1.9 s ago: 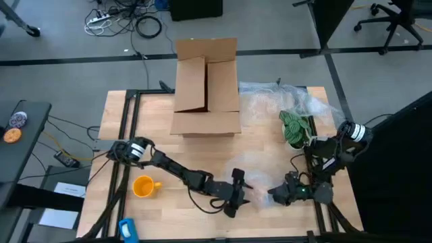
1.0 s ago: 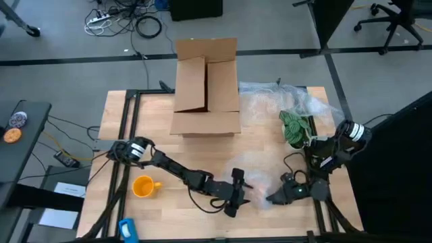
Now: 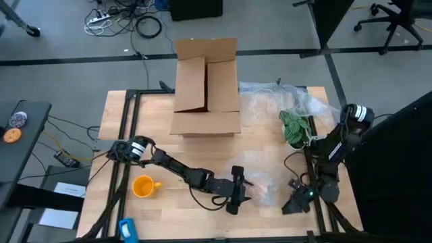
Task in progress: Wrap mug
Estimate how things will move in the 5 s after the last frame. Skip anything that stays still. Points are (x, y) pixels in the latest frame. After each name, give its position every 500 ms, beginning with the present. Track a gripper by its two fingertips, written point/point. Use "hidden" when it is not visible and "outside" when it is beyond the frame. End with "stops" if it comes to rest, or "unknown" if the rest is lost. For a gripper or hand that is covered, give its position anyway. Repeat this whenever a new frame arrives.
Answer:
bubble wrap sheet: (252, 179) (252, 178) (250, 177) (248, 176) stops
right gripper: (283, 214)/(281, 209) (274, 203)/(272, 199) (267, 189)/(267, 185) (264, 190)/(264, 186) (264, 193)/(265, 190) (260, 193)/(260, 190) (259, 190)/(259, 187) (262, 186)/(263, 184) (258, 193)/(259, 190) (266, 192)/(266, 188) (265, 186)/(265, 178)

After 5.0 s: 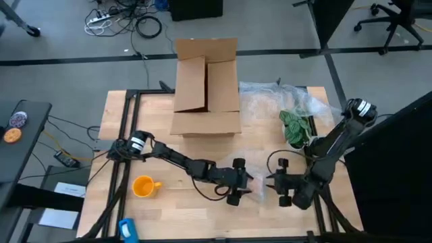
pink mug: (249, 185) (248, 184) (246, 184) (243, 182) (243, 178) (243, 178) (243, 178) (243, 177) stops
left gripper: (254, 178)/(252, 192) (251, 178)/(249, 191) (244, 175)/(242, 189) (235, 181)/(233, 195) (239, 188)/(236, 202) (247, 179)/(244, 193) (246, 178)/(243, 191) (246, 176)/(244, 189) (245, 171)/(243, 183) (244, 165)/(241, 175) (244, 160)/(241, 169)
right gripper: (265, 186)/(265, 178) (256, 185)/(254, 176) (254, 185)/(254, 178) (253, 187)/(255, 180) (252, 186)/(255, 179) (253, 188)/(256, 180) (257, 194)/(259, 185) (246, 211)/(248, 201) (243, 213)/(244, 205) (250, 200)/(252, 195) (256, 191)/(258, 188)

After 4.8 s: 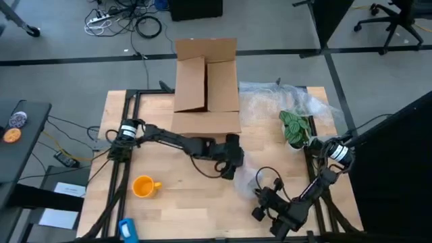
pink mug: (243, 174) (243, 174) (243, 174) (242, 173) (241, 173) (241, 173) (235, 172) (225, 170) (221, 171) (225, 175) (234, 177)
bubble wrap sheet: (244, 175) (244, 175) (244, 174) (243, 173) (241, 172) (241, 171) (235, 171) (226, 169) (222, 170) (226, 175) (236, 177)
left gripper: (243, 161)/(240, 169) (245, 158)/(243, 168) (248, 156)/(245, 167) (248, 155)/(245, 168) (247, 156)/(244, 169) (246, 158)/(244, 170) (239, 159)/(236, 172) (223, 158)/(219, 170) (214, 161)/(212, 171) (224, 168)/(222, 180) (233, 173)/(231, 187)
right gripper: (254, 192)/(257, 189) (259, 189)/(261, 186) (264, 186)/(266, 183) (262, 183)/(264, 180) (255, 180)/(258, 177) (254, 177)/(257, 174) (247, 175)/(250, 172) (236, 176)/(239, 172) (228, 176)/(231, 173) (223, 179)/(225, 175) (227, 178)/(227, 173)

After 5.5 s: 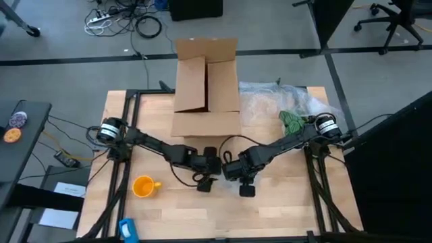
pink mug: (234, 177) (234, 178) (234, 178) (234, 178) (237, 178) (237, 178) (237, 177) (238, 177) (240, 176) (245, 176) (247, 177)
bubble wrap sheet: (236, 177) (236, 178) (235, 178) (234, 178) (238, 178) (239, 178) (239, 177) (240, 177) (242, 177) (247, 177) (248, 178)
left gripper: (220, 167)/(218, 180) (223, 169)/(221, 182) (223, 168)/(221, 182) (219, 169)/(217, 183) (229, 172)/(226, 186) (224, 171)/(222, 184) (220, 169)/(219, 183) (217, 167)/(217, 180) (217, 165)/(217, 179) (223, 164)/(224, 177) (230, 165)/(232, 178)
right gripper: (227, 178)/(227, 173) (227, 180)/(227, 175) (232, 175)/(231, 170) (225, 178)/(225, 173) (230, 175)/(229, 170) (228, 176)/(228, 171) (226, 177)/(226, 171) (232, 171)/(232, 166) (229, 175)/(229, 170) (238, 171)/(238, 166) (249, 171)/(248, 166)

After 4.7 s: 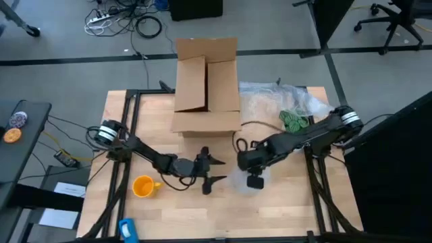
pink mug: (248, 176) (247, 177) (242, 178) (242, 178) (243, 178) (242, 180) stops
bubble wrap sheet: (249, 178) (248, 178) (242, 179) (243, 180) (244, 179) (243, 181) stops
left gripper: (226, 163)/(227, 177) (233, 166)/(235, 179) (235, 165)/(237, 179) (235, 165)/(237, 178) (232, 165)/(237, 178) (232, 166)/(234, 180) (235, 171)/(237, 185) (238, 177)/(240, 191) (241, 178)/(242, 193) (240, 179)/(241, 194) (233, 178)/(233, 193)
right gripper: (242, 169)/(241, 164) (254, 173)/(253, 167) (236, 175)/(236, 170) (234, 178)/(234, 172) (242, 173)/(241, 168) (232, 184)/(232, 179) (236, 183)/(235, 177) (240, 181)/(238, 175) stops

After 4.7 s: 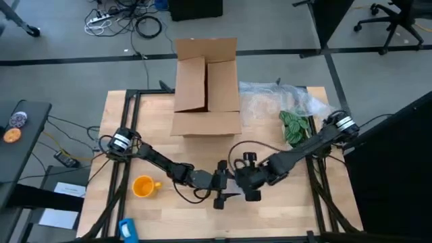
pink mug: (242, 183) (245, 183) (248, 183) (247, 184) (248, 183) (249, 182) (248, 182) (250, 181) stops
bubble wrap sheet: (242, 183) (245, 183) (248, 183) (247, 184) (248, 183) (249, 182) (248, 182) (250, 181) stops
left gripper: (240, 179)/(240, 194) (229, 178)/(229, 192) (222, 178)/(221, 191) (230, 180)/(229, 194) (236, 179)/(235, 193) (242, 178)/(241, 192) (244, 177)/(244, 192) (237, 178)/(237, 192) (233, 178)/(232, 192) (240, 178)/(240, 192) (245, 177)/(245, 192)

